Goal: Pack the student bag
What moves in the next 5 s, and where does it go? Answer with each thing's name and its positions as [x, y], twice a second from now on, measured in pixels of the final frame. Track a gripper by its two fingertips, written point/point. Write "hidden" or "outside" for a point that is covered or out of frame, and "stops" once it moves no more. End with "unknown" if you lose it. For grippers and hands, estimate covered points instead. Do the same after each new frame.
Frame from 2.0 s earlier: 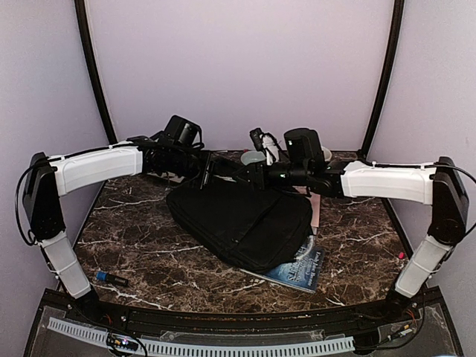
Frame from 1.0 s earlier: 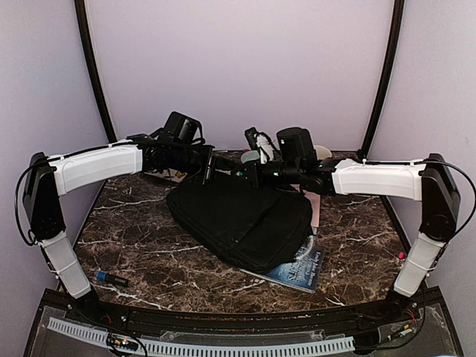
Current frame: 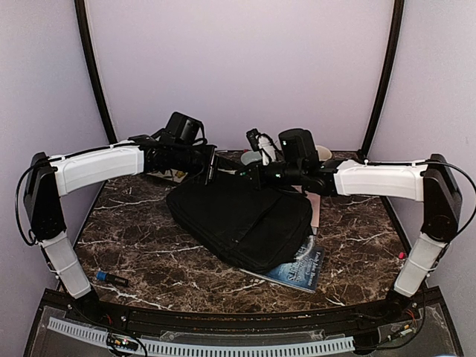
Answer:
white marker with green cap: [228, 172] [237, 174] [275, 179] [289, 206] [284, 215] [277, 213] [266, 208] [254, 205] [251, 207] stops
robot's left gripper: [230, 174]/[231, 172] [227, 186]/[233, 168] [196, 190]/[212, 173] [180, 190]/[200, 179] [178, 201]/[197, 191] [174, 201]/[191, 190] [174, 199]/[192, 189] [173, 195]/[191, 185] [172, 188]/[191, 181] [158, 198]/[177, 192] [149, 202]/[168, 194]
robot's right gripper: [236, 175]/[238, 174] [249, 176]/[252, 175] [289, 183]/[291, 182] [301, 210]/[303, 209] [293, 216]/[295, 215] [285, 215]/[287, 214] [270, 208]/[272, 207] [257, 205]/[263, 203] [260, 198]/[268, 193] [272, 211]/[275, 209] [262, 216]/[264, 215]

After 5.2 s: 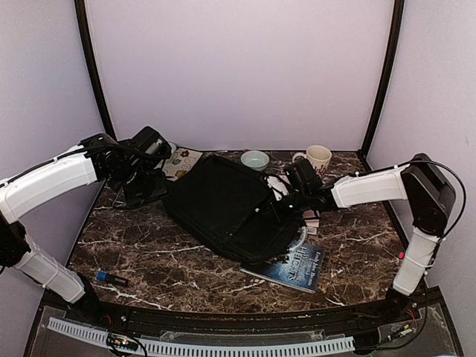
black marker with blue cap: [112, 279] [112, 279] [112, 279] [112, 279] [112, 279] [113, 278] [121, 253] [146, 214] [177, 178] [202, 162] [215, 155]
robot's left gripper: [148, 202]/[167, 195] [138, 211]/[158, 203] [106, 256]/[130, 237] [109, 280]/[123, 259] [104, 284]/[112, 264] [110, 281]/[112, 275] [119, 259]/[121, 252] [144, 216]/[145, 209] [177, 181]/[178, 173] [207, 166]/[208, 158] [216, 159]/[216, 150]
robot's right gripper: [260, 214]/[262, 213] [256, 210]/[258, 209] [271, 208]/[277, 204] [281, 203]/[294, 196] [284, 203]/[300, 196] [285, 204]/[301, 196] [286, 202]/[302, 195] [278, 191]/[293, 187] [267, 168]/[281, 165] [240, 167]/[254, 160] [229, 164]/[243, 157]

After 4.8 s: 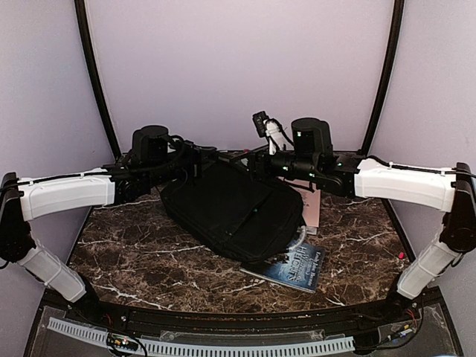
black marker with blue cap: [214, 155] [216, 155] [219, 153] [223, 149] [226, 147] [227, 148] [231, 149] [251, 153] [289, 177] [285, 201] [279, 204]
robot's left gripper: [215, 159]/[215, 151] [218, 158]/[218, 149] [221, 155]/[221, 147] [224, 152]/[224, 144] [227, 152]/[227, 143] [227, 152]/[228, 144] [227, 152]/[227, 143] [195, 171]/[201, 138] [171, 177]/[191, 156] [201, 197]/[223, 190] [213, 227]/[232, 226]
robot's right gripper: [231, 162]/[246, 156] [226, 165]/[237, 160] [227, 163]/[236, 158] [228, 157]/[239, 151] [233, 157]/[239, 154] [236, 155]/[241, 152] [238, 154]/[241, 153] [256, 154]/[259, 152] [302, 176]/[304, 176] [293, 203]/[295, 203] [287, 199]/[289, 199]

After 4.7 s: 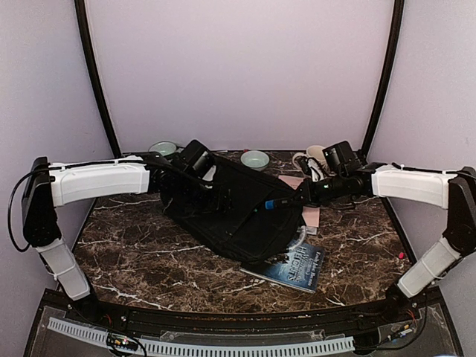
black backpack: [232, 208] [231, 207] [230, 207] [229, 207] [228, 207] [228, 207] [227, 208] [225, 210] [224, 212] stops
white marker with green cap: [243, 205] [242, 204] [240, 204] [239, 204] [238, 203] [237, 203] [237, 204] [234, 205] [232, 206] hidden hidden
black marker with blue cap: [281, 203] [277, 205] [273, 207] [268, 207] [266, 205] [264, 202] [258, 196] [243, 199] [242, 204] [242, 208] [241, 210]
robot's left gripper: [213, 214]/[234, 211] [215, 231]/[233, 230] [215, 235]/[228, 234] [223, 233]/[230, 233] [226, 234]/[226, 234] [227, 229]/[227, 229] [231, 233]/[231, 233] [233, 232]/[233, 232] [226, 235]/[226, 235] [224, 241]/[224, 241] [214, 240]/[225, 240]
robot's right gripper: [289, 200]/[291, 201] [285, 198]/[286, 199] [282, 202]/[284, 203] [280, 202]/[281, 204] [279, 200]/[280, 201] [277, 196]/[278, 197] [270, 193]/[271, 194] [250, 195]/[255, 199] [264, 198]/[272, 199] [274, 213]/[281, 209] [262, 221]/[269, 215]

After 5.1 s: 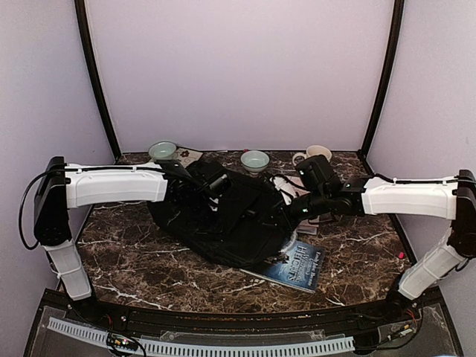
robot's left gripper: [212, 237]/[224, 237] [182, 224]/[201, 223] [172, 232]/[190, 231] [168, 234]/[186, 232] [172, 229]/[190, 227] [165, 232]/[188, 228] [159, 238]/[183, 234] [155, 240]/[179, 235] [156, 241]/[178, 236] [168, 246]/[193, 239] [180, 248]/[202, 240]
robot's right gripper: [259, 224]/[267, 218] [240, 220]/[248, 215] [265, 216]/[268, 215] [251, 214]/[253, 213] [254, 213]/[256, 212] [233, 230]/[243, 222] [216, 245]/[226, 234] [215, 244]/[222, 237] [220, 237]/[221, 236] [224, 233]/[224, 233] [221, 235]/[221, 235]

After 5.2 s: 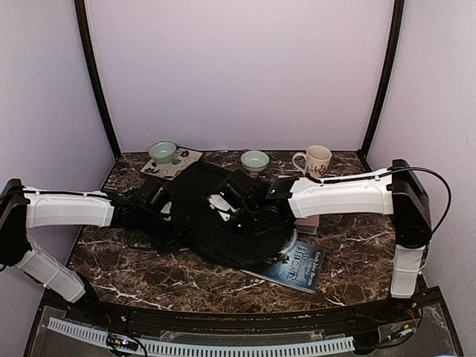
black backpack: [222, 214] [221, 215] [219, 215] [217, 216] [215, 217] [211, 216] [208, 218] [208, 227] stops
robot's left gripper: [181, 249]/[199, 240] [195, 243]/[196, 242] [191, 239]/[192, 238] [186, 241]/[186, 240] [183, 239]/[184, 238] [179, 239]/[180, 239] [174, 238]/[175, 238] [170, 252]/[171, 252] stops
robot's right gripper: [219, 235]/[219, 235] [217, 235]/[218, 235] [224, 226]/[224, 226] [238, 213]/[238, 213] [245, 207]/[245, 207] [245, 205]/[246, 204] [237, 201]/[237, 201] [219, 234]/[219, 234] [267, 187]/[267, 187] [250, 215]/[250, 214] [234, 225]/[235, 225]

